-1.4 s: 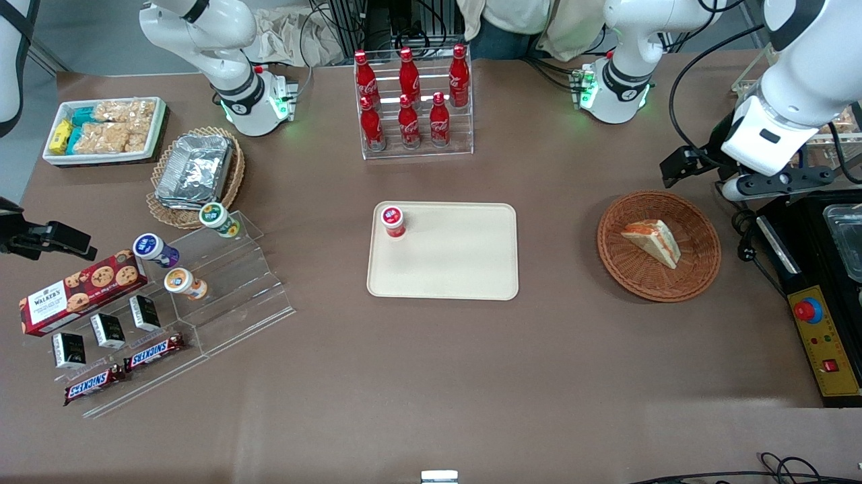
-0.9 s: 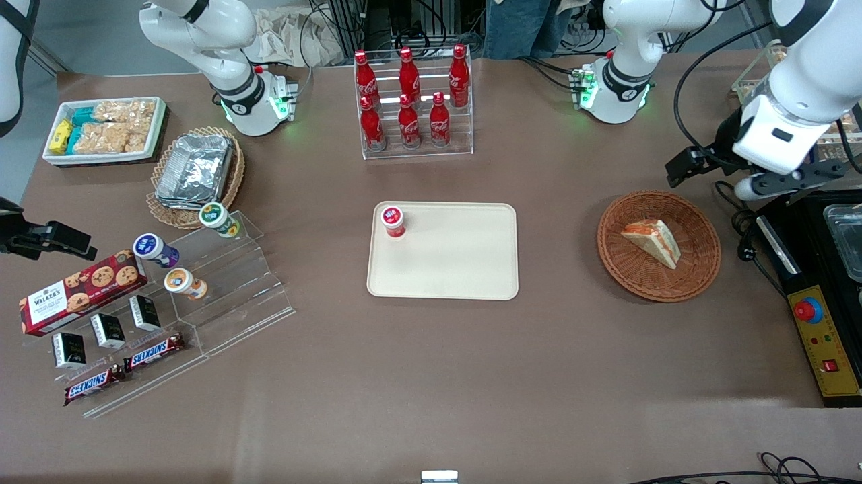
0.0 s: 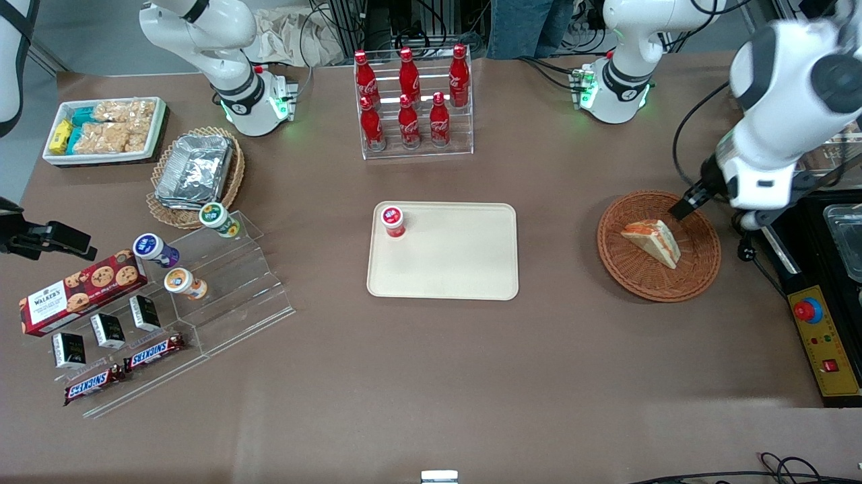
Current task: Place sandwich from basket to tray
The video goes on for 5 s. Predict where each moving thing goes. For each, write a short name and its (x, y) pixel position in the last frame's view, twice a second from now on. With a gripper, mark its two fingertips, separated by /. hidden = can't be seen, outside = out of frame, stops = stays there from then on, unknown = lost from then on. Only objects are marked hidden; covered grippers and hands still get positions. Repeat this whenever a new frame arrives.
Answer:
triangular sandwich: (652, 242) (652, 242) (652, 242) (652, 242) (663, 227) (613, 218) (525, 237) (516, 246) (509, 249) stops
gripper: (676, 215)/(707, 187) (655, 247)/(681, 219) (644, 250)/(668, 224) (648, 251)/(659, 237) (667, 232)/(676, 225) (602, 209)/(613, 206) (509, 225)/(519, 225) (509, 238)/(518, 238) (502, 239)/(512, 240) (501, 241)/(510, 242) (489, 240)/(522, 242)

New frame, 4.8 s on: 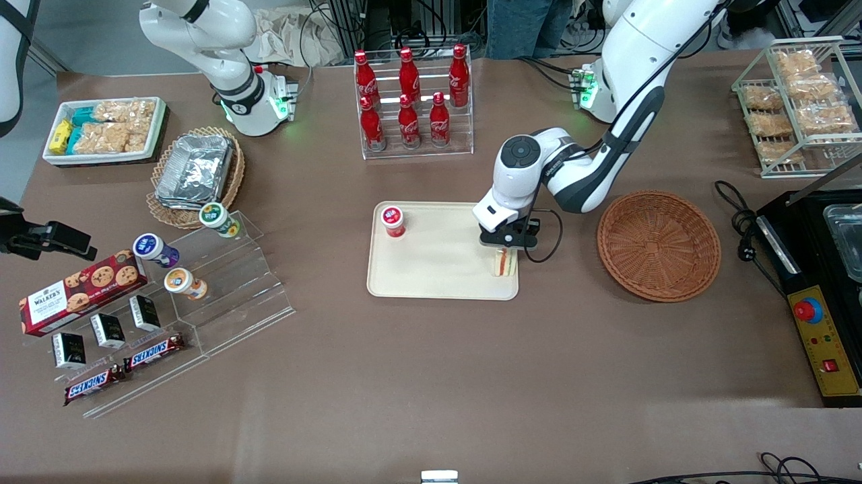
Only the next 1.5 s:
gripper: (494, 240)/(516, 242) (491, 241)/(527, 241) (497, 244)/(538, 237) (519, 250)/(562, 237)

